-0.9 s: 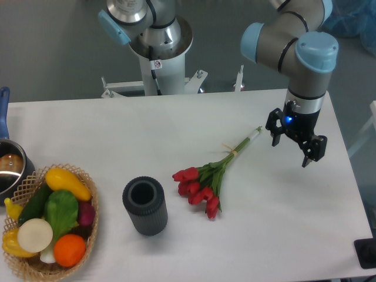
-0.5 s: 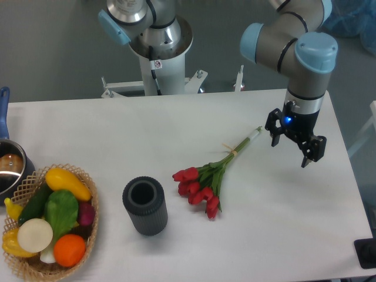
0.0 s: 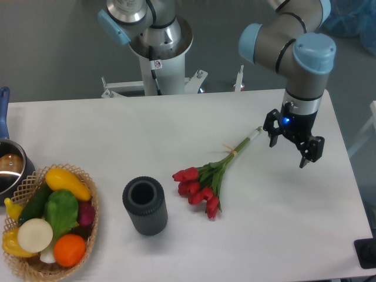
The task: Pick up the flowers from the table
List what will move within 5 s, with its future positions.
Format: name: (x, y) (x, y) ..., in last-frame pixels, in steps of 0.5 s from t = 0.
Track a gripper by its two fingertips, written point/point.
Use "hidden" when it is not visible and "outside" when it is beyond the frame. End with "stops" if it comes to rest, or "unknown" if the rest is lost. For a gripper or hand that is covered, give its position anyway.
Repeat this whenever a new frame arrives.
gripper: (302, 165)/(274, 146) (288, 165)/(261, 147) (274, 166)/(247, 148) (255, 170)/(231, 152) (246, 169)/(223, 150) (237, 169)/(215, 150) (236, 168)/(215, 150) (235, 169)/(216, 154) (233, 169)/(219, 156) (231, 173)/(218, 163) (228, 172)/(219, 165)

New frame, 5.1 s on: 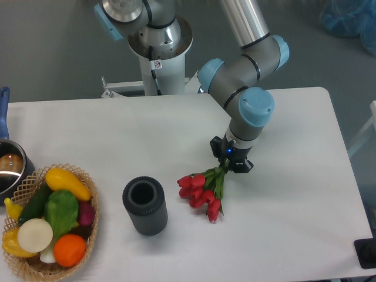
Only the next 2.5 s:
bouquet of red tulips: (215, 178) (223, 182) (234, 187) (236, 198) (238, 193) (243, 179)
gripper: (227, 171)/(220, 166) (235, 174)/(230, 170) (248, 177)/(242, 173) (252, 189)/(245, 185) (247, 190)/(239, 185) (258, 173)/(248, 169)

